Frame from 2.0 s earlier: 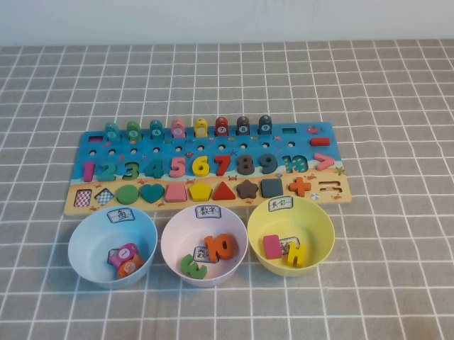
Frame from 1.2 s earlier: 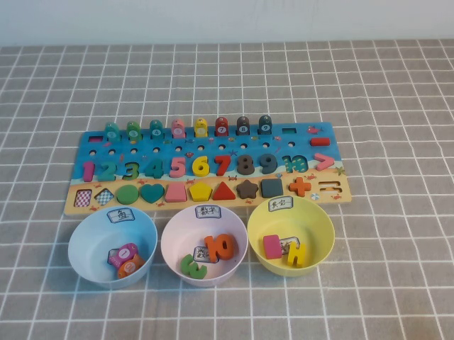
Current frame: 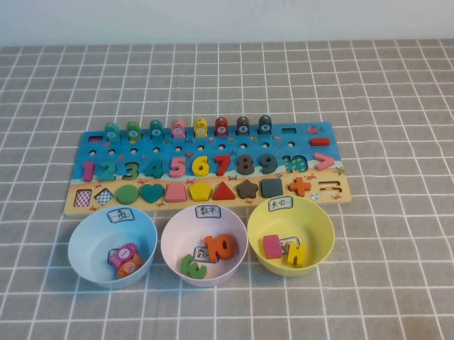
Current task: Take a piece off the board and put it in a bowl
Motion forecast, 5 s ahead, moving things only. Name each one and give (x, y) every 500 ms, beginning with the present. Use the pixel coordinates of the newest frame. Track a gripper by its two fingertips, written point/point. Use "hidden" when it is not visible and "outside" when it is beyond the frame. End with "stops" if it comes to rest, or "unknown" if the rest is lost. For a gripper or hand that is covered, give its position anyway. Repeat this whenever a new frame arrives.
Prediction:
robot's left gripper: outside (2, 187)/(2, 187) (26, 122)/(26, 122) (55, 134)/(55, 134) (69, 152)/(69, 152) (71, 152)/(69, 173) (83, 154)/(82, 175) (87, 155)/(86, 176) (89, 164)/(87, 185) (89, 165)/(87, 182) (89, 165)/(87, 181)

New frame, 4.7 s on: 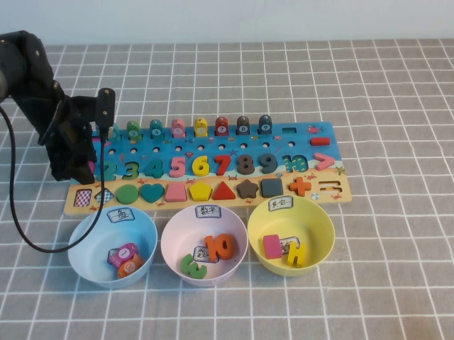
magenta number 1 piece: (88, 171) (87, 166) (85, 161) (84, 157) hidden hidden hidden hidden hidden (201, 253) (201, 253)
robot's left gripper: (89, 165)/(87, 181) (89, 165)/(87, 180) (88, 163)/(86, 179) (82, 144)/(81, 160) (61, 98)/(76, 112) (145, 182)/(162, 196) (195, 235)/(209, 251) (177, 245)/(184, 265) (186, 244)/(193, 263) (186, 237)/(201, 267) (179, 201)/(183, 206)

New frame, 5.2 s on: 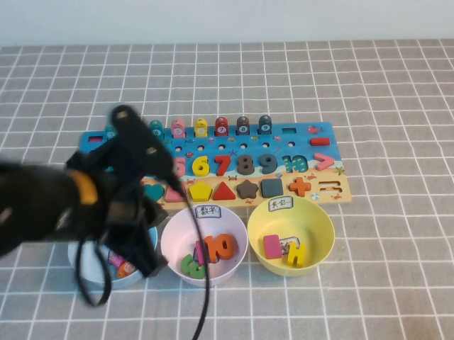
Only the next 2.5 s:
robot's left gripper: (158, 216)/(158, 216) (122, 257)/(123, 257) (114, 227)/(115, 227) (1, 234)/(1, 234) outside outside

